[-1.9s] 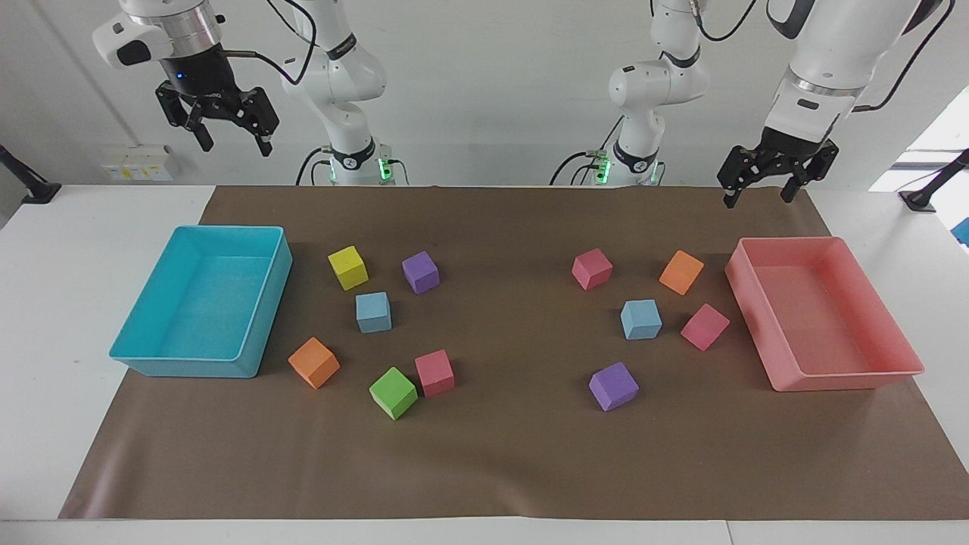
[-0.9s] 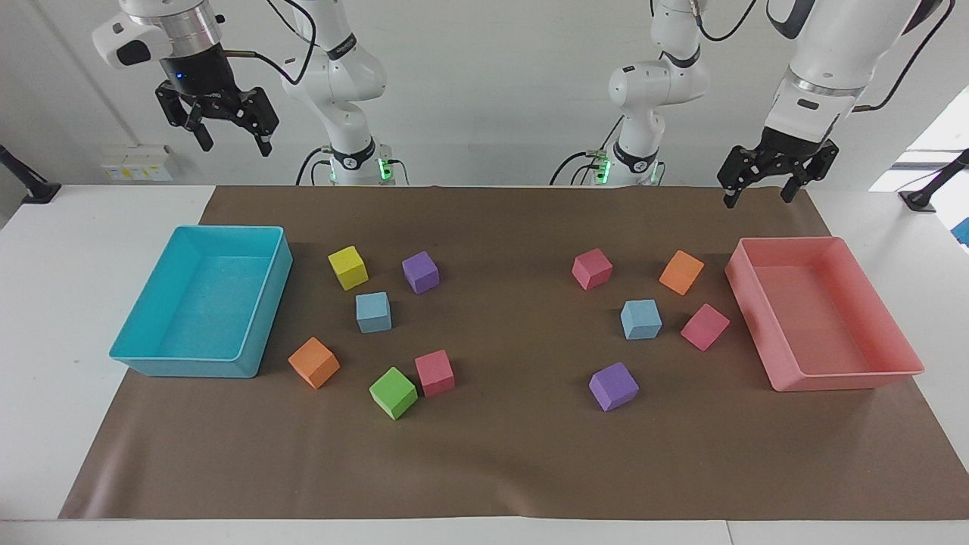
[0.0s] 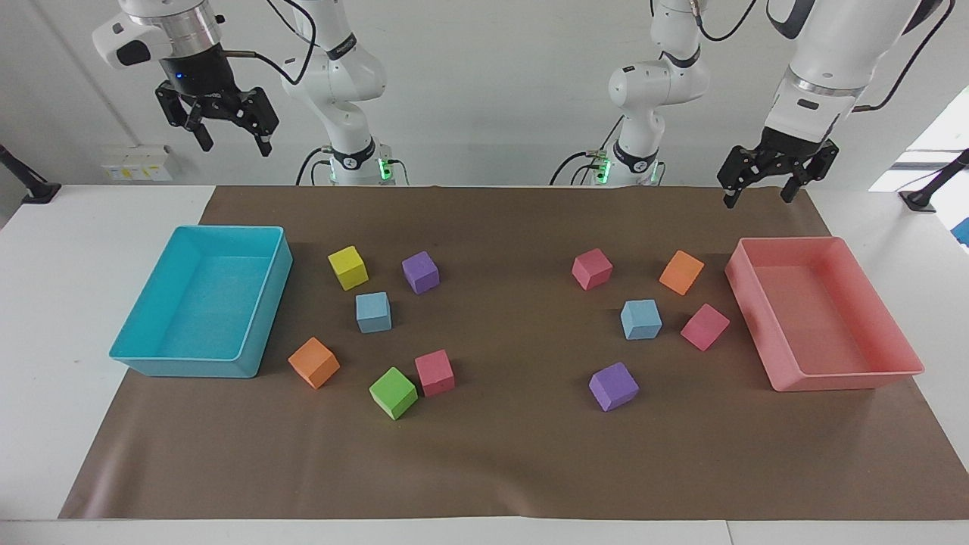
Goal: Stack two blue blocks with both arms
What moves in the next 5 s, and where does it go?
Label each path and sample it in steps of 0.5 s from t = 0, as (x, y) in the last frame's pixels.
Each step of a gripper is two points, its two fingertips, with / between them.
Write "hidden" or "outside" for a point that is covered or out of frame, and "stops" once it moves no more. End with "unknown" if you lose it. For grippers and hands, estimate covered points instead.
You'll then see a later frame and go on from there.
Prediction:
robot's right gripper: (210, 147)/(264, 152) (210, 147)/(264, 152) (210, 147)/(264, 152) (210, 147)/(264, 152) (207, 146)/(262, 151) (240, 163)/(294, 165) (297, 223)/(348, 221) (336, 269)/(383, 264) (344, 300)/(388, 293) (350, 316)/(391, 309) (348, 319)/(388, 312)

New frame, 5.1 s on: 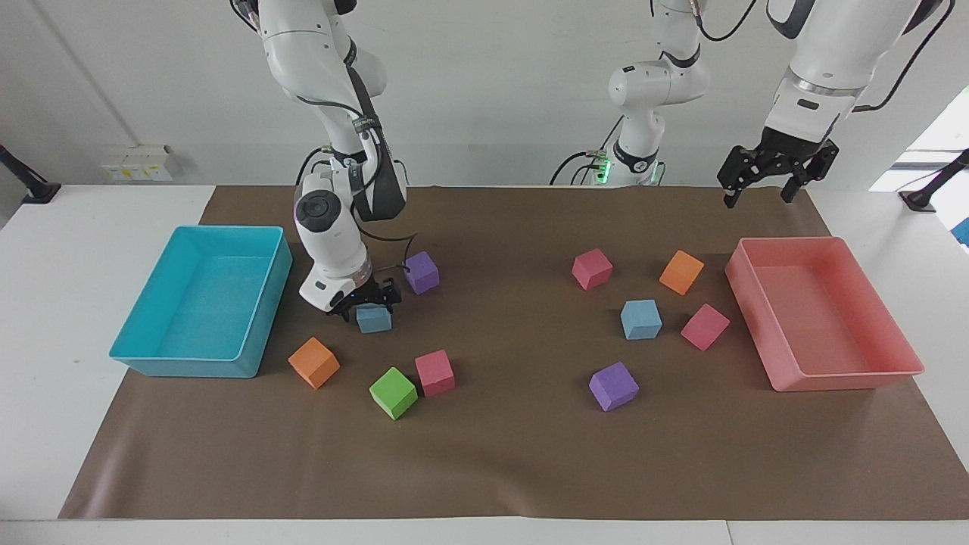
light blue block: (372, 312) (372, 312) (371, 313) (368, 311) (361, 299) (381, 285) (433, 286) (486, 293) (511, 307) (507, 313) (503, 312)
robot's left gripper: (733, 204)/(786, 198) (733, 204)/(786, 198) (733, 204)/(786, 198) (733, 204)/(786, 198) (733, 204)/(786, 198) (733, 204)/(786, 199) (733, 204)/(786, 198) (733, 204)/(786, 198) (710, 212)/(761, 208) (697, 221)/(745, 218) (691, 235)/(737, 232)
robot's right gripper: (348, 319)/(388, 312) (349, 318)/(389, 310) (357, 318)/(384, 313) (357, 320)/(384, 314) (345, 298)/(374, 293) (365, 286)/(395, 282) (427, 286)/(456, 285) (472, 292)/(500, 292) (498, 310)/(525, 310) (493, 314)/(520, 315) (489, 314)/(515, 314)

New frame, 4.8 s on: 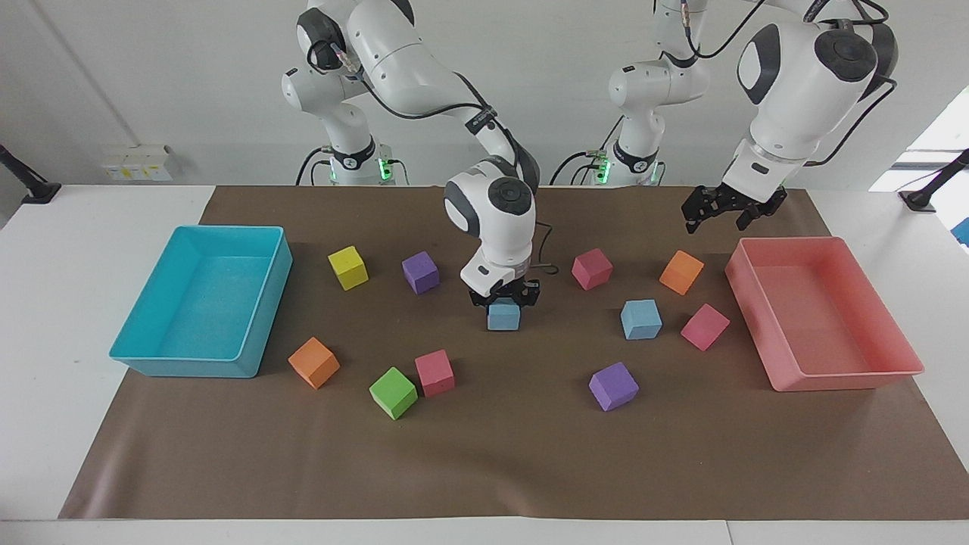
robot's left gripper: (693, 231)/(740, 227) (690, 236)/(736, 233) (689, 237)/(736, 234) (658, 264)/(702, 260) (632, 299)/(673, 296) (631, 311)/(672, 308) (626, 318)/(666, 316) (626, 320)/(666, 318) (624, 320)/(663, 318) (621, 322)/(660, 320) (626, 325)/(655, 324)
robot's right gripper: (489, 314)/(515, 314) (489, 314)/(515, 313) (486, 313)/(518, 311) (482, 310)/(523, 308) (471, 299)/(516, 296) (464, 288)/(508, 279) (474, 294)/(487, 290) (468, 303)/(468, 303) (471, 315)/(471, 315) stops

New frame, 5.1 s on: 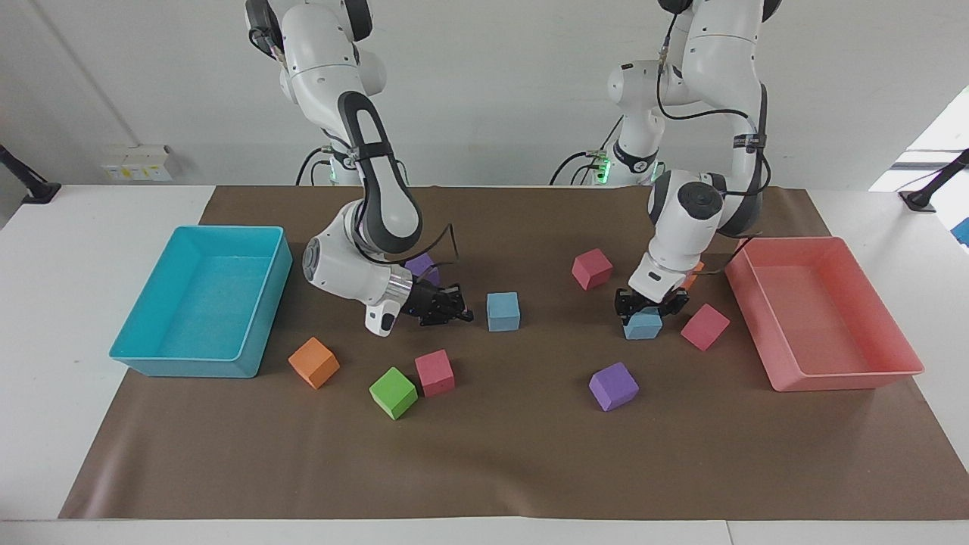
light blue block: (642, 319) (643, 321) (613, 315) (564, 297) (532, 286) (517, 292) (506, 298) stops
robot's left gripper: (626, 325)/(655, 324) (630, 327)/(655, 326) (597, 319)/(623, 315) (548, 301)/(574, 298) (514, 287)/(541, 285) (494, 291)/(520, 290) (492, 304)/(517, 302) stops

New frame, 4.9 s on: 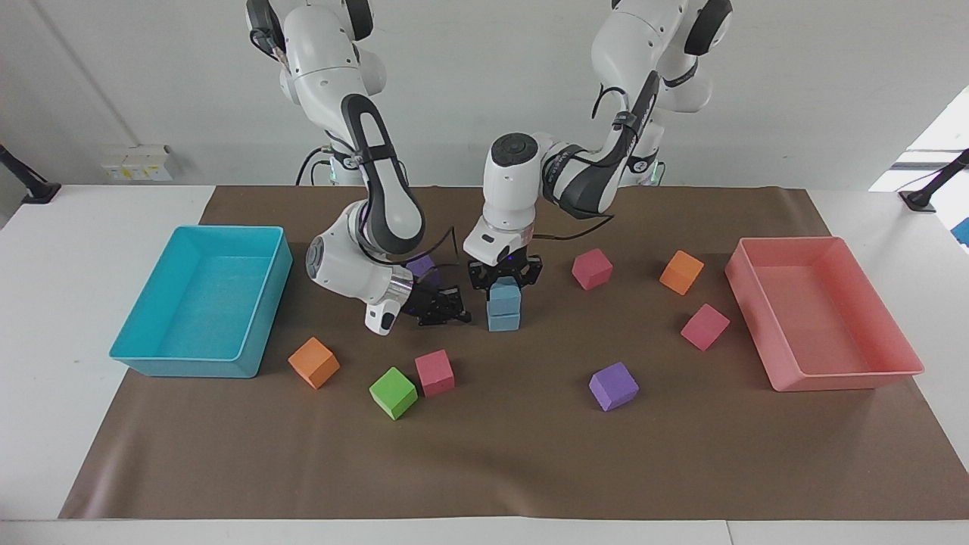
robot's left gripper: (489, 300)/(515, 297) (490, 300)/(516, 298) (490, 302)/(516, 299) (484, 300)/(522, 296) (483, 300)/(523, 296) (509, 296)/(552, 289) (596, 274)/(646, 269) (666, 263)/(717, 256) (718, 236)/(770, 230) (739, 215)/(792, 209) (744, 206)/(797, 199)
robot's right gripper: (468, 320)/(468, 320) (468, 320)/(468, 320) (468, 320)/(468, 320) (468, 320)/(468, 320) (468, 320)/(468, 320) (465, 321)/(465, 321) (459, 321)/(459, 321) (438, 323)/(442, 320) (361, 318)/(399, 303) (300, 296)/(350, 292) (250, 245)/(303, 246)

